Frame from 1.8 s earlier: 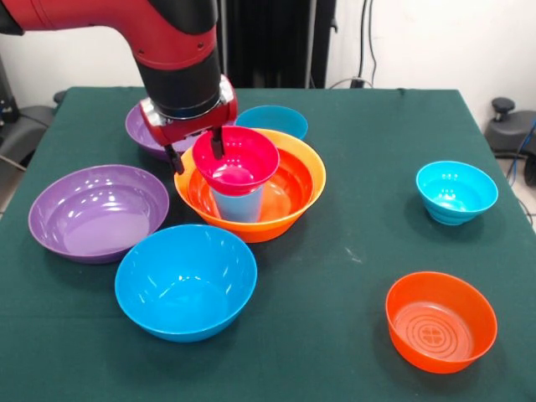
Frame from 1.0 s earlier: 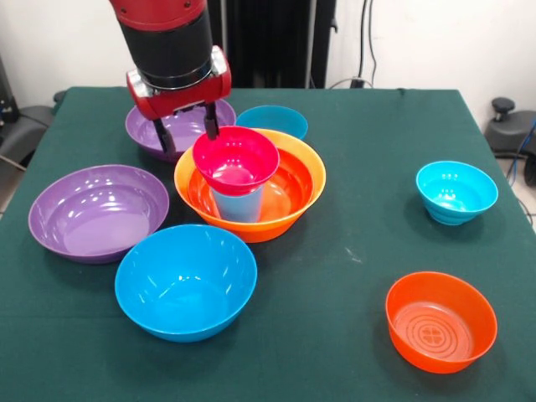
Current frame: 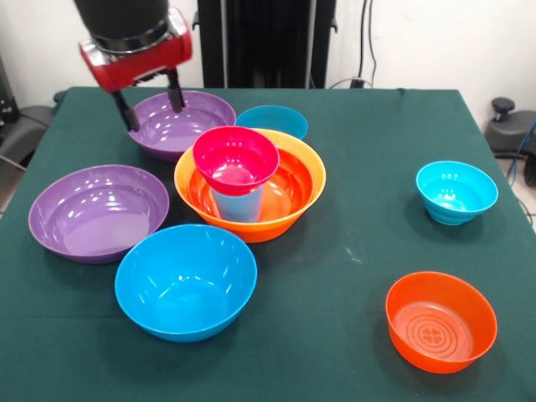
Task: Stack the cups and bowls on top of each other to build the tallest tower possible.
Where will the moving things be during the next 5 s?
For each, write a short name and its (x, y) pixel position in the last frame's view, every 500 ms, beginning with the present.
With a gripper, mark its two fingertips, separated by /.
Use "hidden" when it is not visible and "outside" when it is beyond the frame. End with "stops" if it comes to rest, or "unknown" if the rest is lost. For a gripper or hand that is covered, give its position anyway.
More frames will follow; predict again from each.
gripper: (176, 113)/(144, 128) (134, 137)/(96, 154) (158, 191)/(114, 211) (178, 239)/(139, 260) (186, 266)/(149, 286) (155, 280)/(115, 299) (134, 284)/(92, 303) (141, 288)/(100, 306) (157, 294)/(119, 313) (162, 301)/(126, 319) (157, 307)/(120, 324)

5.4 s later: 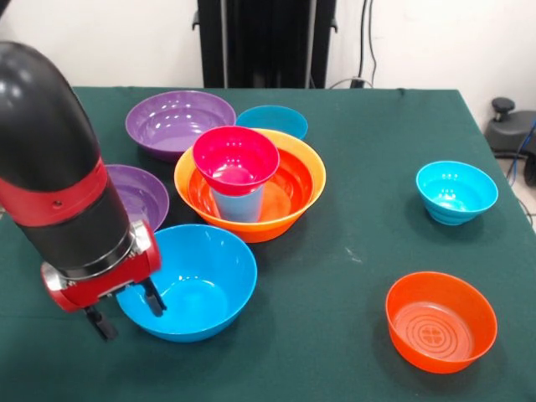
large blue bowl: (186, 283) (190, 279) (204, 284) (210, 288) (202, 285) (192, 275) (185, 246) (199, 184) (216, 131) (231, 96) (242, 89)
gripper: (160, 315)/(124, 332) (177, 322)/(145, 339) (168, 327)/(167, 327) (173, 330)/(173, 330) (163, 330)/(163, 330) (142, 323)/(142, 323) (131, 297)/(131, 297) (146, 235)/(146, 235) (172, 174)/(172, 174) (192, 136)/(192, 136) (206, 126)/(206, 126)

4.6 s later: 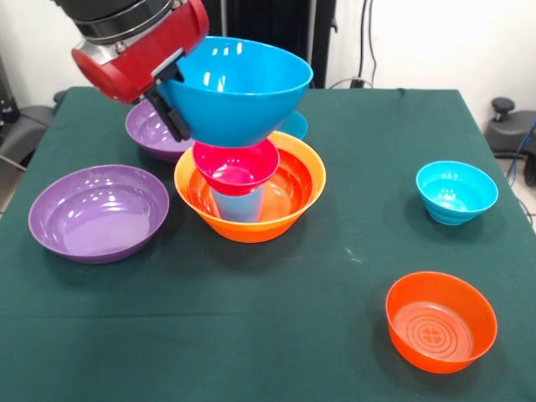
large blue bowl: (234, 90) (244, 89) (249, 98) (262, 103) (267, 104) (261, 104) (250, 106) (247, 110) (243, 117) (237, 118) (235, 116)
gripper: (194, 132)/(194, 132) (208, 126)/(208, 126) (211, 136)/(211, 136) (225, 141)/(225, 141) (233, 141)/(233, 141) (224, 142)/(224, 142) (214, 143)/(214, 143) (211, 147)/(211, 147) (207, 153)/(207, 153) (199, 154)/(199, 154) (202, 151)/(202, 151)

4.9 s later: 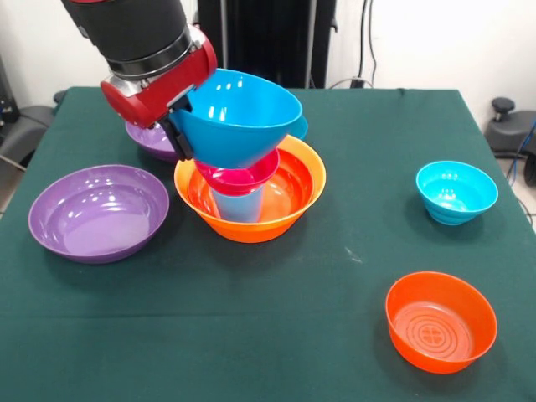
large blue bowl: (234, 116) (240, 113) (242, 113) (241, 114) (241, 115) (242, 116) (237, 116) (237, 116) (240, 118) (241, 129) (241, 133)
gripper: (197, 153)/(197, 153) (209, 146)/(209, 146) (208, 147)/(208, 147) (207, 148)/(207, 148) (206, 149)/(206, 149) (207, 149)/(207, 149) (201, 149)/(201, 149) (201, 149)/(201, 149) (204, 149)/(204, 149) (206, 158)/(206, 158) (206, 165)/(206, 165)

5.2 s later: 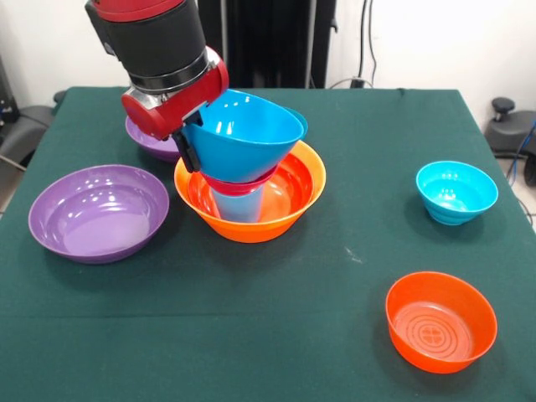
gripper: (206, 165)/(206, 165) (204, 164)/(204, 164) (206, 164)/(206, 164) (215, 165)/(215, 165) (218, 165)/(218, 165) (217, 165)/(217, 165) (215, 165)/(215, 165) (208, 165)/(208, 165) (207, 164)/(207, 164) (208, 164)/(208, 164) (225, 153)/(199, 174)

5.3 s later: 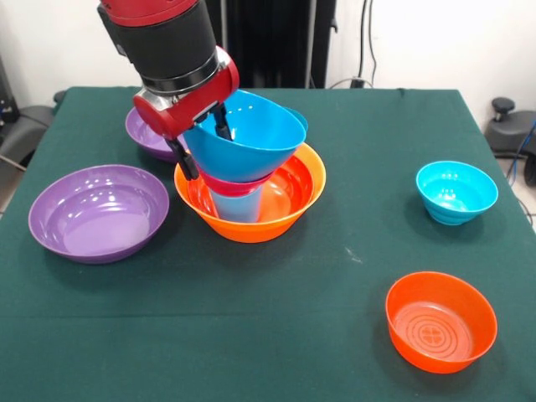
gripper: (229, 152)/(203, 173) (229, 151)/(203, 172) (229, 145)/(203, 166) (233, 132)/(207, 154) (233, 122)/(207, 144) stops

